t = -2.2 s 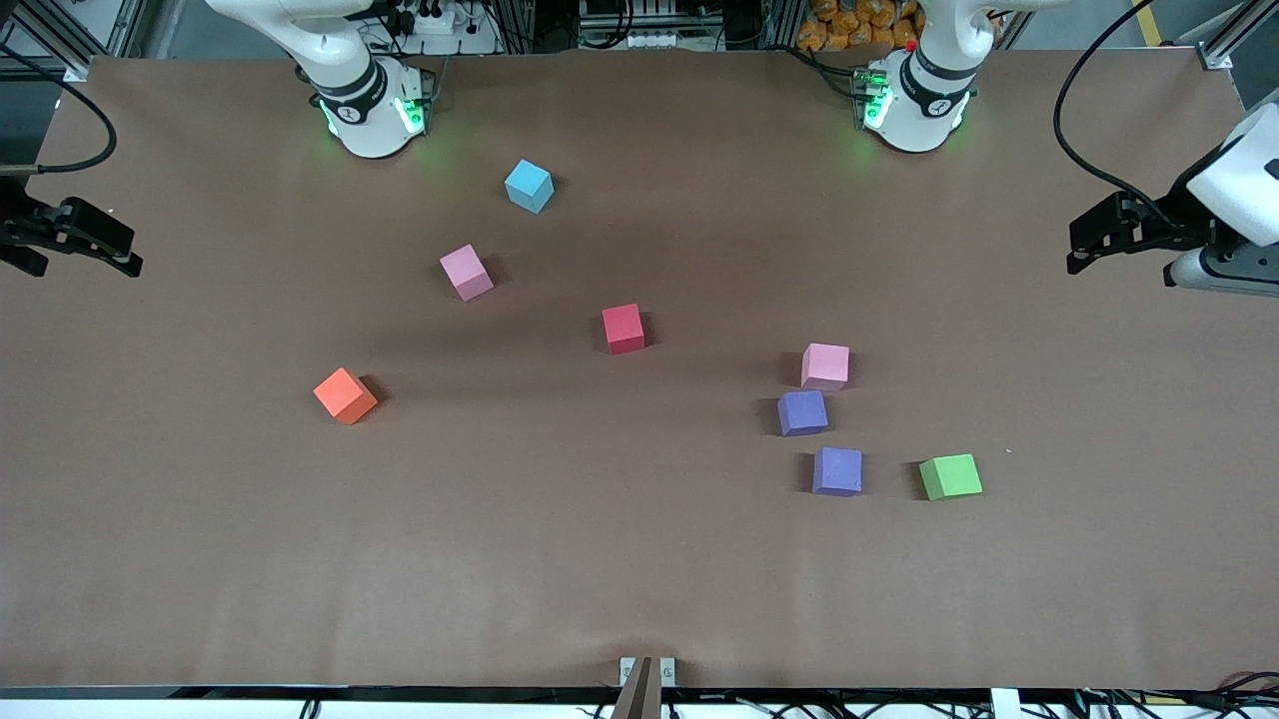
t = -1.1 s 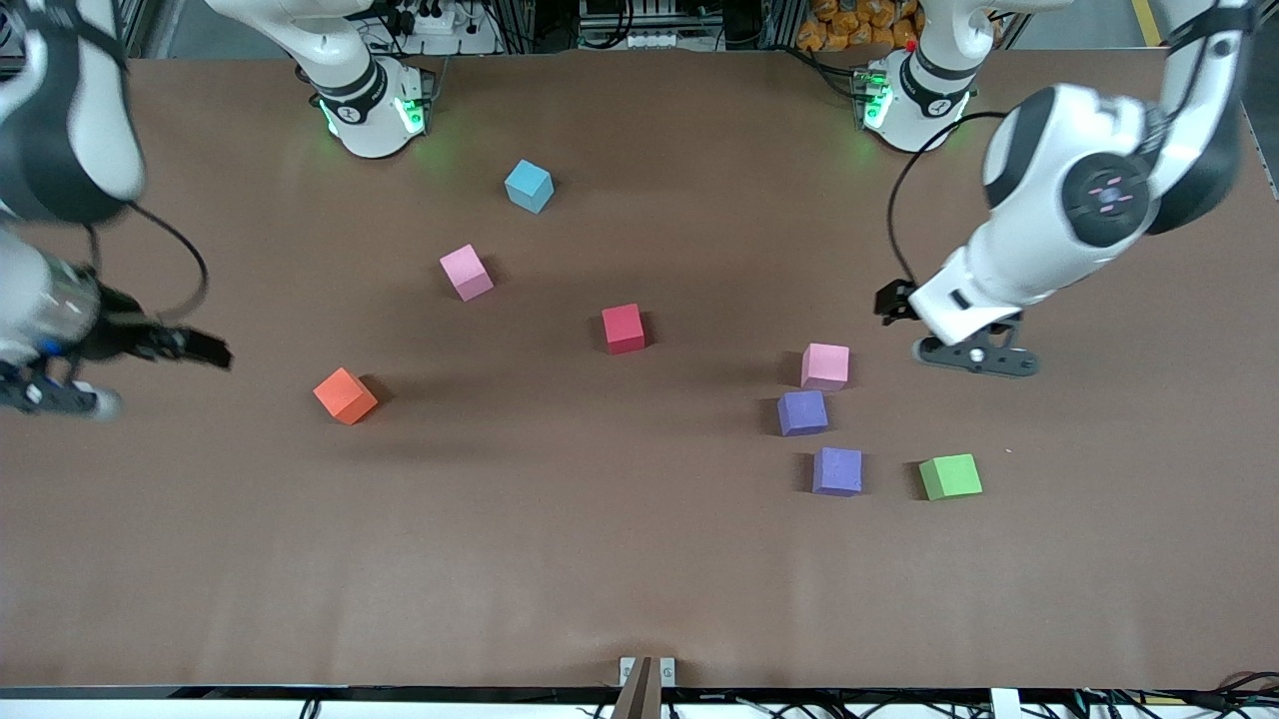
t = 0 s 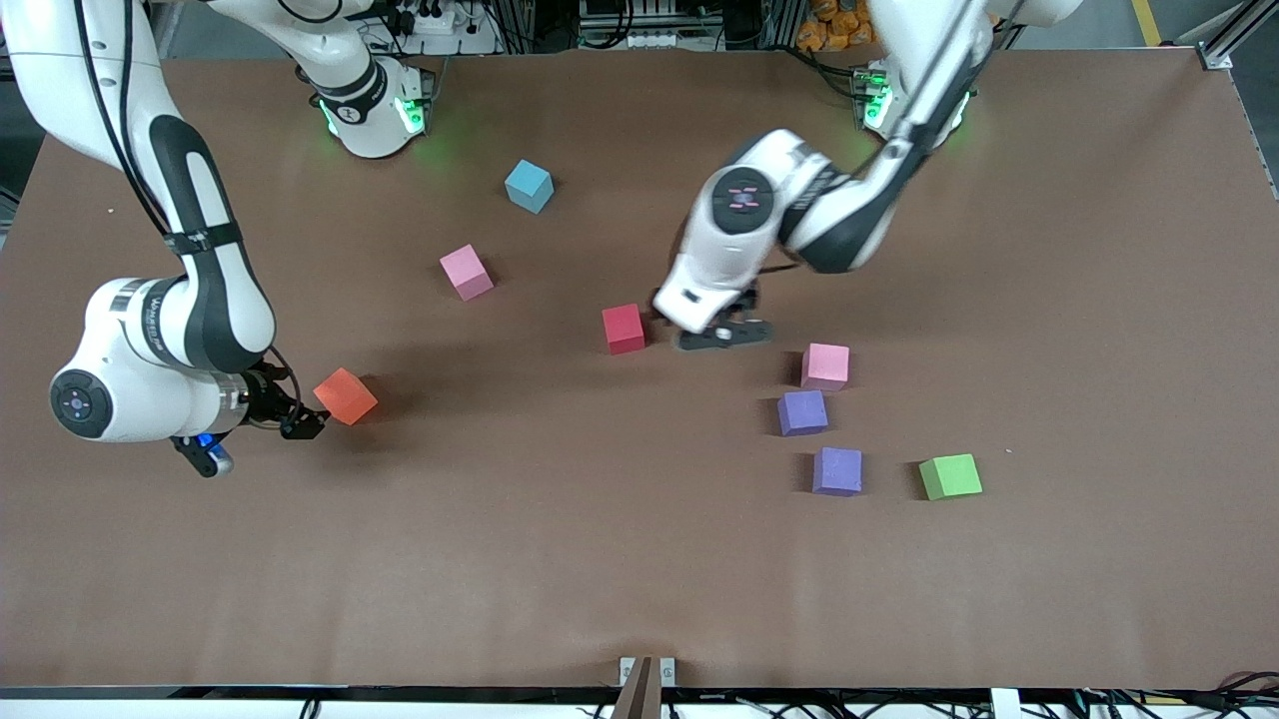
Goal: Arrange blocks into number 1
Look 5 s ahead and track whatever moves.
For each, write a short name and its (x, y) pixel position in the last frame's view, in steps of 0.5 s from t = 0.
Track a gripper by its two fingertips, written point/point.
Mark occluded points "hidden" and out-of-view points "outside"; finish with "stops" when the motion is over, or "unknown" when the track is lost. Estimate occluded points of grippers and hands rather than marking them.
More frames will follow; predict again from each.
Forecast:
red block: (624, 330) (624, 330) (624, 330) (624, 329) (627, 279) (630, 229) (630, 203) (630, 202) hidden (630, 202) (630, 202)
orange block: (346, 395) (346, 395) (347, 395) (348, 395) (347, 397) (346, 399) (349, 413) (364, 426) (416, 404) (498, 338) (564, 298)
robot's left gripper: (667, 322)/(722, 314) (614, 332)/(665, 320) (602, 334)/(652, 322) (605, 331)/(643, 322) (607, 304)/(638, 299) (617, 221)/(646, 219) (612, 193)/(639, 192) (611, 203)/(644, 200) (601, 220)/(652, 213) (690, 281)/(748, 276) (801, 332)/(859, 332)
robot's right gripper: (288, 375)/(324, 415) (294, 369)/(330, 407) (305, 379)/(340, 416) (312, 379)/(349, 413) (317, 373)/(355, 404) (329, 384)/(354, 402) (326, 409)/(358, 418) (352, 432)/(387, 433) (391, 413)/(426, 415) (480, 338)/(514, 339) (552, 289)/(586, 289)

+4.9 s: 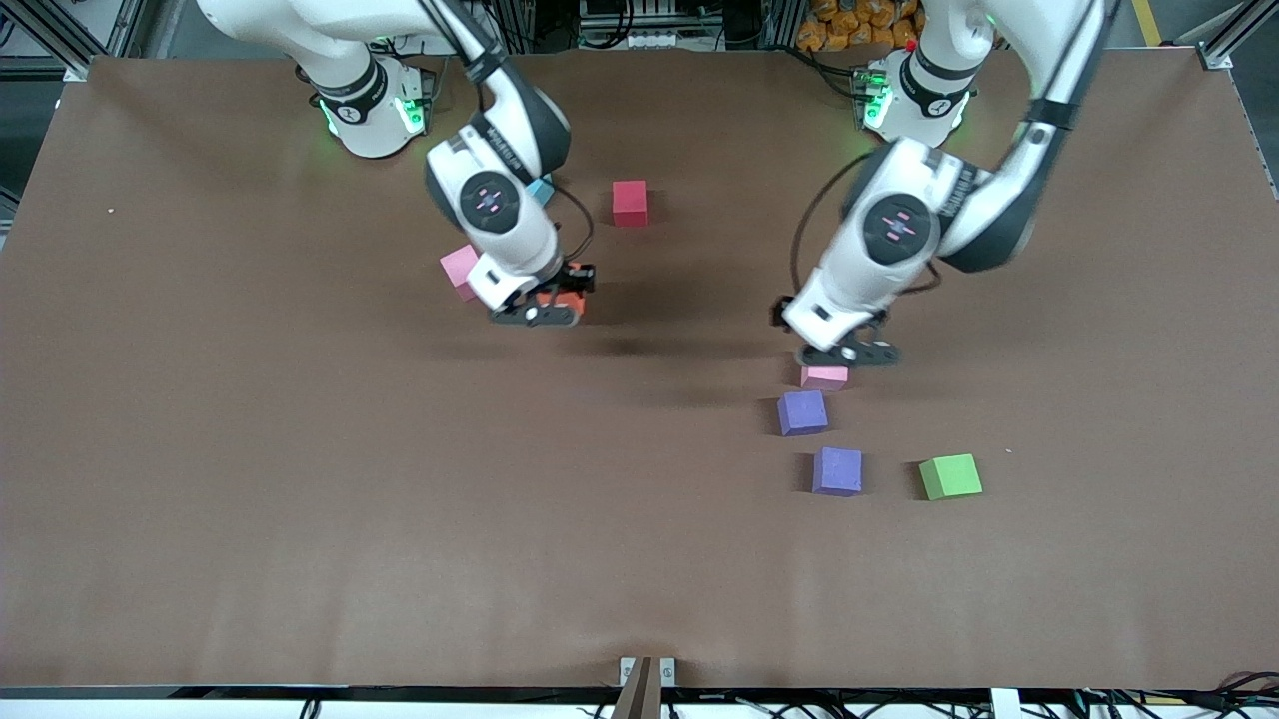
orange block: (560, 302) (602, 264) (625, 246) (626, 244) (627, 241) (627, 240) (627, 240) (627, 240) hidden hidden hidden
robot's left gripper: (791, 329)/(849, 328) (829, 349)/(886, 350) (810, 359)/(864, 361) (804, 361)/(857, 363) (808, 367)/(842, 368) (742, 343)/(777, 342) (664, 294)/(699, 293) (625, 281)/(659, 282) (615, 275)/(648, 277) stops
robot's right gripper: (547, 292)/(581, 292) (590, 271)/(622, 270) (608, 250)/(640, 248) (614, 240)/(646, 239) (606, 241)/(654, 240) (526, 278)/(580, 279) (431, 315)/(484, 301) (410, 307)/(458, 284) (417, 298)/(462, 275) (435, 288)/(478, 265) (445, 278)/(487, 255)

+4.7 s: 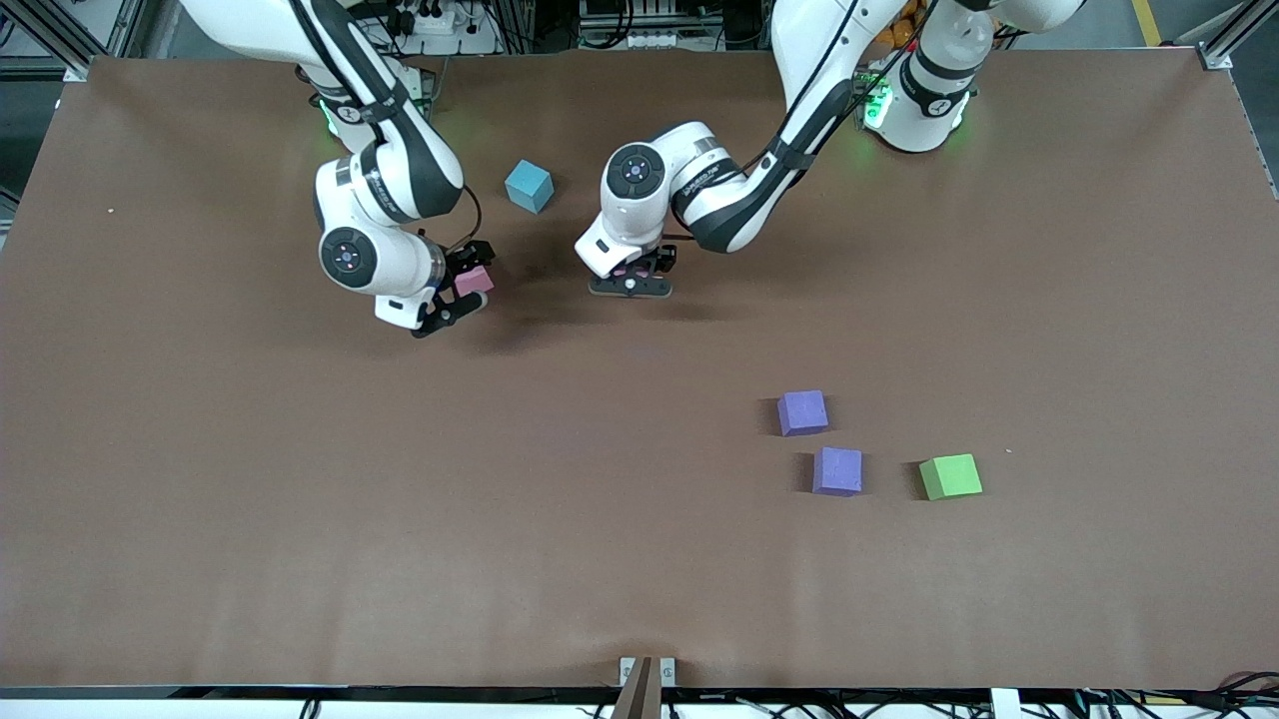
pink block: (468, 276) (469, 280) (471, 285) (470, 286) (468, 286) (489, 294) (517, 304) (564, 313) (597, 317) (608, 312) (613, 310)
robot's left gripper: (614, 271)/(646, 273) (611, 267)/(643, 269) (598, 264)/(646, 265) (623, 292)/(678, 287) (717, 347)/(775, 343) (795, 390)/(851, 382) (799, 414)/(853, 404) (794, 423)/(847, 413) (789, 427)/(842, 417) (776, 426)/(828, 417) (781, 428)/(815, 422)
robot's right gripper: (443, 284)/(485, 260) (445, 278)/(487, 254) (451, 280)/(492, 256) (451, 282)/(492, 259) (453, 281)/(480, 268) (448, 299)/(474, 287) (505, 304)/(534, 297) (557, 312)/(587, 308) (585, 313)/(614, 310) (594, 308)/(623, 306) (596, 310)/(626, 308)

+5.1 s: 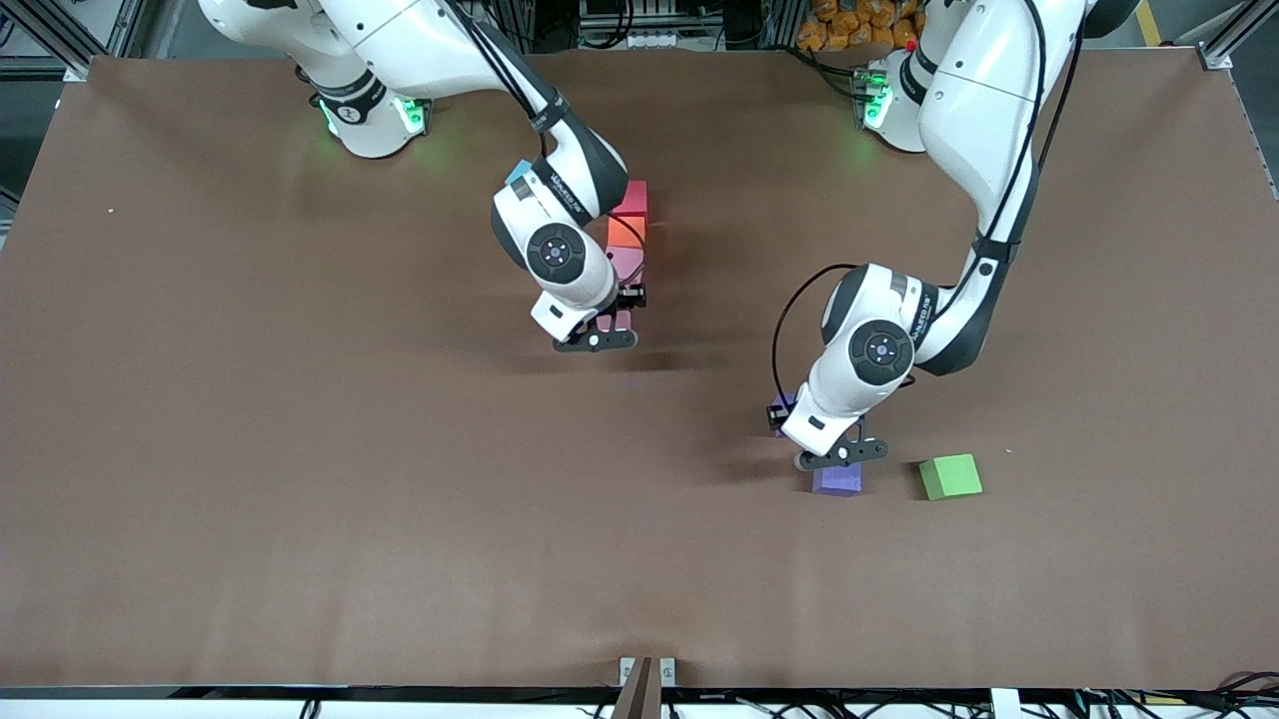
purple block: (797, 413) (759, 403) hidden hidden hidden hidden hidden hidden hidden hidden (610, 336)
robot's left gripper: (782, 428)/(814, 422) (745, 412)/(775, 410) (704, 381)/(736, 380) (639, 344)/(671, 345) (614, 354)/(645, 356) (608, 356)/(638, 358) (597, 348)/(626, 351) (596, 345)/(625, 346) (590, 340)/(624, 342) (605, 359)/(663, 359) (733, 344)/(802, 344)
robot's right gripper: (598, 308)/(628, 306) (588, 305)/(638, 304) (512, 322)/(566, 320) (373, 356)/(432, 348) (241, 385)/(313, 369) (78, 332)/(161, 335) (73, 273)/(152, 274) (63, 252)/(142, 253) (37, 249)/(121, 249) stops

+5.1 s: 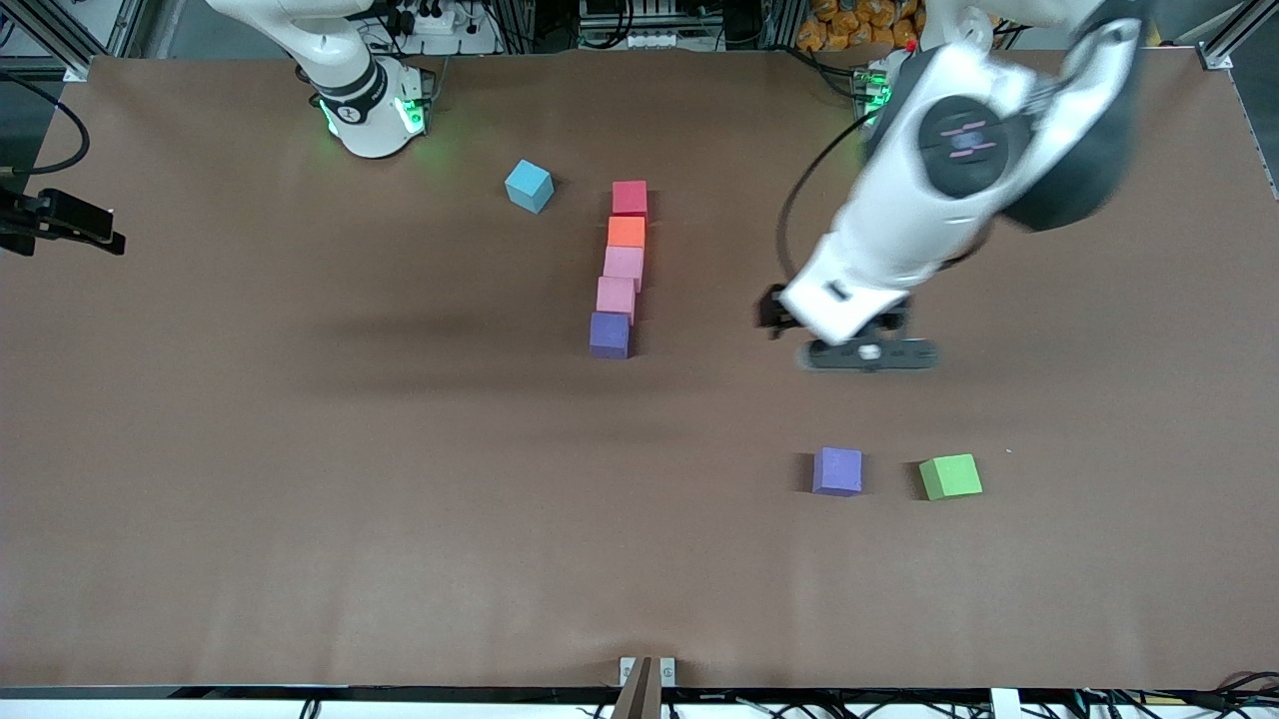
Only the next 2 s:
robot's left gripper: (777, 334)/(850, 334) (968, 295)/(1049, 296) (1071, 286)/(1153, 283) (1115, 266)/(1203, 260) (1124, 250)/(1215, 245)

